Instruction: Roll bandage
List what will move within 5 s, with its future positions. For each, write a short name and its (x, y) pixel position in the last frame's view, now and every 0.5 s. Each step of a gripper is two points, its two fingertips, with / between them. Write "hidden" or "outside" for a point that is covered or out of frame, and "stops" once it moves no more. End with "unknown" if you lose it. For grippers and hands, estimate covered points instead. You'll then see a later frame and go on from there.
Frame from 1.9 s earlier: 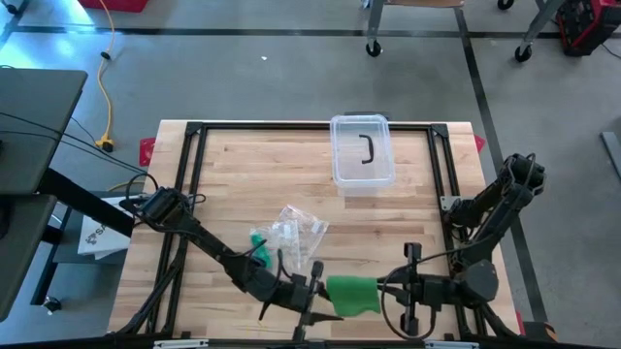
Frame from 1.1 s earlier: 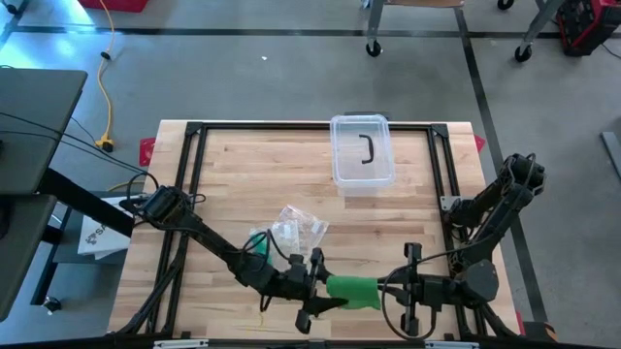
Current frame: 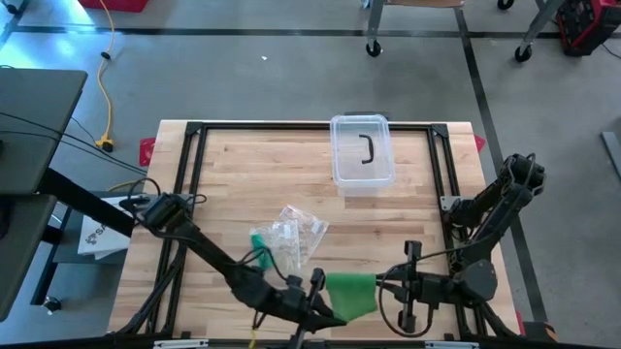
green bandage: (351, 293) (356, 292) (350, 302) (350, 301) (350, 300) (349, 298) (347, 296) (349, 301) (346, 310) (341, 312) (340, 311)
robot's left gripper: (345, 326)/(345, 326) (353, 303)/(353, 303) (345, 290)/(345, 290) (349, 309)/(349, 321) (356, 305)/(354, 327) (356, 291)/(355, 311) (363, 298)/(362, 309) (364, 301)/(364, 301) (354, 288)/(354, 288) (344, 292)/(345, 293) (343, 296)/(343, 296)
robot's right gripper: (369, 279)/(369, 279) (376, 288)/(376, 288) (371, 301)/(371, 301) (367, 293)/(367, 293) (367, 292)/(367, 292) (367, 292)/(367, 292) (365, 289)/(365, 289) (368, 298)/(368, 298) (365, 309)/(365, 309) (359, 314)/(359, 314) (359, 313)/(359, 313)

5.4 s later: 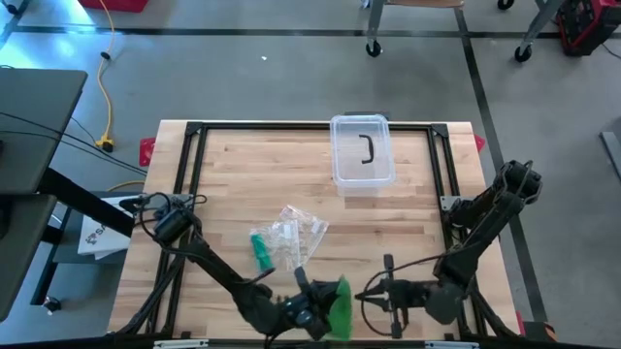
green bandage: (339, 310) (341, 283) (342, 267) (341, 269) (340, 270) (339, 282) (341, 290) (344, 289) (343, 287) stops
robot's left gripper: (348, 286)/(348, 286) (350, 255)/(350, 255) (336, 274)/(336, 274) (338, 272)/(338, 272) (339, 272)/(339, 272) (341, 280)/(341, 280) (351, 311)/(351, 311) (357, 273)/(357, 278) (338, 240)/(340, 246) (307, 255)/(309, 261) (291, 262)/(293, 268)
robot's right gripper: (355, 299)/(355, 299) (369, 280)/(369, 280) (370, 283)/(372, 277) (365, 281)/(368, 272) (357, 278)/(359, 269) (357, 275)/(359, 266) (368, 293)/(369, 283) (368, 293)/(369, 284) (365, 296)/(366, 286) (344, 312)/(342, 301) (331, 299)/(329, 290)

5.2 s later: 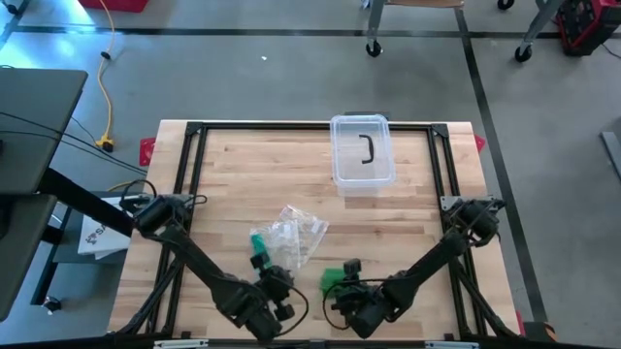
green bandage: (338, 285) (341, 298) (343, 309) stops
robot's left gripper: (290, 270)/(293, 275) (291, 283)/(294, 289) (303, 279)/(306, 285) (307, 271)/(309, 277) (308, 268)/(310, 274) (309, 266)/(311, 272) stops
robot's right gripper: (335, 289)/(334, 283) (335, 301)/(335, 301) outside outside (365, 343)/(363, 333) (370, 312)/(370, 302) (364, 317)/(364, 307) (360, 319)/(360, 309) (354, 301)/(353, 292) (340, 283)/(340, 272) (343, 287)/(342, 269)

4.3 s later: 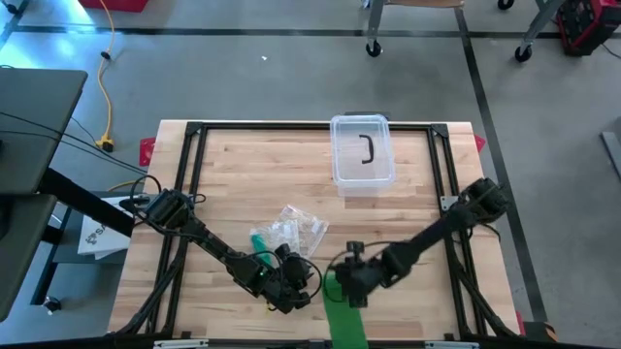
robot's left gripper: (311, 267)/(313, 272) (313, 265)/(315, 270) (313, 265)/(315, 271) (314, 263)/(317, 269) (314, 275)/(316, 281) (332, 276)/(334, 287) (329, 277)/(333, 287) (331, 272)/(335, 282) (334, 268)/(338, 278) (332, 263)/(337, 273) (332, 263)/(337, 272)
robot's right gripper: (340, 282)/(340, 274) (342, 286)/(340, 267) (344, 289)/(341, 272) (343, 288)/(341, 274) (348, 282)/(348, 277) (352, 289)/(352, 282) (354, 278)/(354, 272) (354, 278)/(354, 272) (354, 277)/(354, 271) (355, 271)/(355, 265) (354, 270)/(355, 264)

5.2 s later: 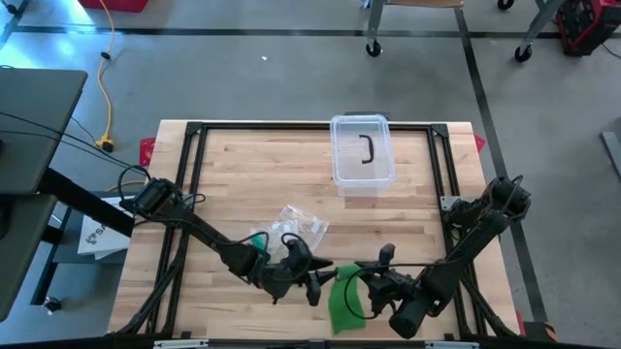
green bandage: (346, 299) (345, 297) (340, 289) (334, 279) (314, 260) (309, 260) (313, 262) (329, 272) (335, 286) (331, 299) (318, 311)
robot's left gripper: (333, 262)/(338, 271) (333, 262)/(338, 270) (335, 263)/(337, 269) (326, 255)/(327, 256) (297, 238)/(297, 239) (286, 237)/(287, 238) (288, 236)/(289, 237) (299, 238)/(299, 238) (312, 283)/(312, 283) (304, 320)/(304, 321) (303, 318)/(303, 319)
robot's right gripper: (354, 269)/(354, 263) (350, 269)/(351, 264) (345, 271)/(346, 265) (347, 277)/(348, 263) (356, 310)/(353, 292) (337, 298)/(331, 287) (344, 299)/(344, 299) (361, 323)/(361, 323) (364, 280)/(364, 280) (359, 239)/(359, 239) (330, 290)/(330, 290)

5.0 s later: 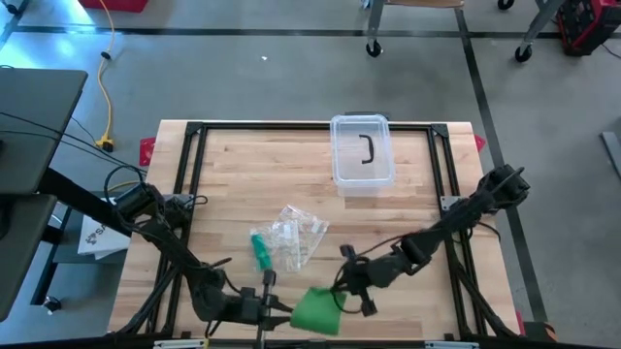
green bandage: (318, 311) (317, 309) (316, 320) (319, 302) (322, 293) (324, 289) (326, 284) (317, 289) (308, 295) (312, 298) (318, 291)
robot's left gripper: (303, 318)/(303, 319) (304, 312)/(304, 313) (304, 316)/(304, 318) (306, 301)/(306, 302) (313, 285)/(313, 287) (313, 285)/(313, 287) (313, 286)/(313, 287) (313, 285)/(313, 286) (298, 286)/(298, 288) (300, 294)/(300, 295) (308, 282)/(308, 284)
robot's right gripper: (330, 290)/(330, 290) (329, 291)/(329, 291) (332, 290)/(329, 275) (358, 307)/(354, 293) (352, 311)/(346, 312) (346, 280)/(338, 283) (344, 265)/(334, 274) (335, 275)/(327, 285) (339, 289)/(331, 299) (334, 288)/(325, 301) (335, 295)/(328, 309)

